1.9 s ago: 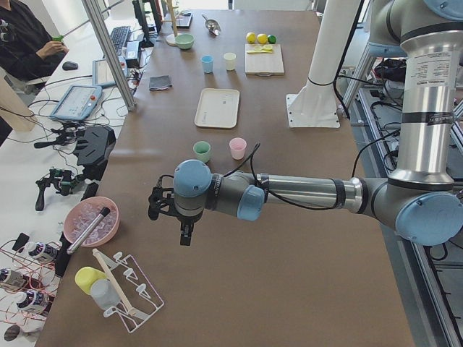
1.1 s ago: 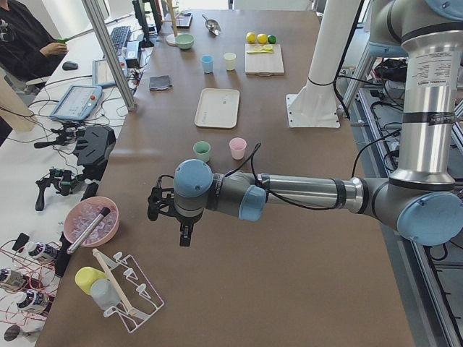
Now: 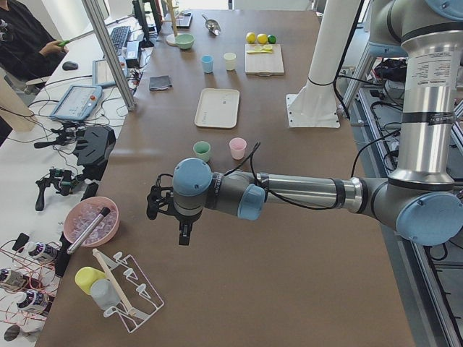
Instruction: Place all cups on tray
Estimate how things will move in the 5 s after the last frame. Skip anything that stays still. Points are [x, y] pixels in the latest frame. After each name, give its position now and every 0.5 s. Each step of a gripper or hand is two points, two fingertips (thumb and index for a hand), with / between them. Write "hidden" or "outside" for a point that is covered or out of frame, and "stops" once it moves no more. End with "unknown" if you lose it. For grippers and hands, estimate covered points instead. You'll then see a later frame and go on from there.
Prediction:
human hand (farther from the camera) on the right: [64, 46]/[67, 50] [55, 36]/[61, 40] [56, 38]/[61, 41] outside outside outside outside outside outside outside outside
robot's left gripper: [184, 237]/[188, 210] [180, 226]/[185, 200] [181, 205]/[184, 180] [183, 187]/[188, 165] [190, 170]/[193, 149] [212, 158]/[214, 139] [227, 148]/[228, 131] stops
robot's right gripper: [231, 4]/outside [227, 1]/outside [223, 3]/outside [223, 7]/[223, 4] [221, 16]/[221, 13] [222, 33]/[224, 28] [224, 44]/[225, 39] [228, 55]/[227, 49] [230, 58]/[230, 53] [229, 54]/[229, 53] [228, 47]/[228, 47]

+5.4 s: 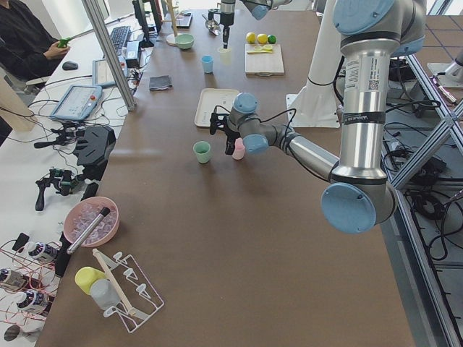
pink cup: [238, 148] [238, 148] [238, 148] [233, 141] [225, 127] [217, 114] [221, 105] [226, 103] [227, 108] [224, 110] [224, 111]
pale yellow cup: [224, 56] [225, 66] [225, 69] hidden hidden hidden hidden hidden hidden hidden hidden
robot's left gripper: [227, 153]/[228, 135] [230, 157]/[232, 141] [238, 158]/[239, 143] [239, 152]/[240, 150] [228, 138]/[228, 138] [219, 120]/[219, 119] [218, 109]/[218, 109] [228, 108]/[228, 107] [228, 113]/[228, 113] [224, 114]/[225, 111] [216, 112]/[218, 100]
robot's right gripper: [226, 50]/[226, 50] [226, 59]/[226, 59] [226, 62]/[226, 62] [227, 66]/[227, 65] [227, 73]/[227, 73] [230, 83]/[230, 82] [228, 84]/[229, 78] [215, 66]/[218, 59] [204, 50]/[207, 43] [204, 45]/[206, 38] [206, 53]/[207, 46]

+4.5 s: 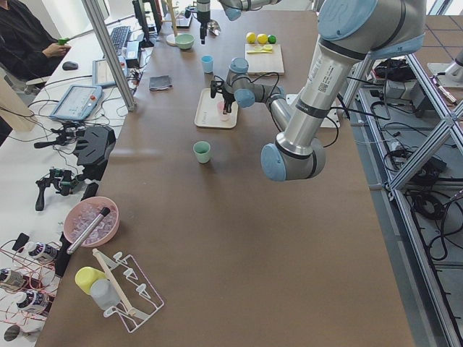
green cup: [202, 152] [202, 152] [202, 152] [202, 152] [202, 152] [202, 151] [201, 144] [200, 136] [200, 128] [202, 116] [204, 104]
blue cup: [208, 64] hidden hidden hidden [206, 60] [202, 53] [201, 52] [199, 51] [197, 51] hidden hidden
human hand (nearer the camera) on the left: [61, 44]/[69, 47] [60, 43]/[69, 47] [59, 41]/[68, 47] [58, 40]/[65, 46] [62, 48]/[68, 54] [69, 59]/[76, 65] stops
robot's left gripper: [224, 114]/[224, 110] [215, 112]/[217, 100] [204, 114]/[207, 100] [189, 127]/[194, 113] [183, 152]/[189, 138] [184, 161]/[190, 146] [193, 161]/[197, 146] [200, 157]/[203, 149] [199, 136]/[199, 136] [200, 112]/[200, 112] [204, 105]/[204, 104]
robot's right gripper: [204, 46]/[206, 38] [206, 54]/[207, 47] [210, 63]/[211, 55] [211, 64]/[211, 61] [207, 54]/[207, 54] [203, 47]/[203, 47] [200, 46]/[201, 46] [199, 46]/[199, 45] [199, 47]/[199, 47] [210, 68]/[210, 68] [213, 84]/[214, 84]

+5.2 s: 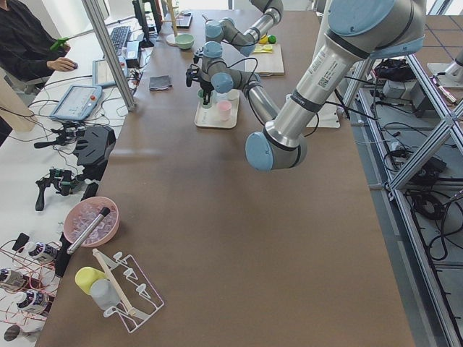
green cup: [205, 99] [206, 104] [208, 109] stops
human hand (nearer the camera) on the left: [69, 59]/[76, 65] [69, 59]/[76, 65] [69, 59]/[76, 65] [69, 59]/[76, 65] [69, 59]/[76, 65] [69, 59]/[76, 65] [69, 59]/[76, 65] [69, 59]/[76, 65] [68, 55]/[74, 60] [66, 50]/[72, 54] [64, 44]/[70, 47]
robot's left gripper: [206, 104]/[206, 104] [211, 110]/[211, 109] [210, 114]/[210, 114] [206, 116]/[207, 112] [195, 113]/[197, 99] [174, 129]/[178, 113] [170, 163]/[175, 144] [170, 193]/[177, 173] [171, 223]/[179, 200] [181, 246]/[188, 220] [186, 249]/[192, 223]
robot's right gripper: [213, 87]/[213, 86] [210, 87]/[211, 85] [204, 84]/[208, 77] [199, 77]/[203, 70] [193, 64]/[197, 57] [195, 43]/[197, 36] [203, 26]/[204, 19] [212, 12]/[214, 5] [225, 8]/[225, 1] [230, 6]/[231, 0] [232, 5]/outside

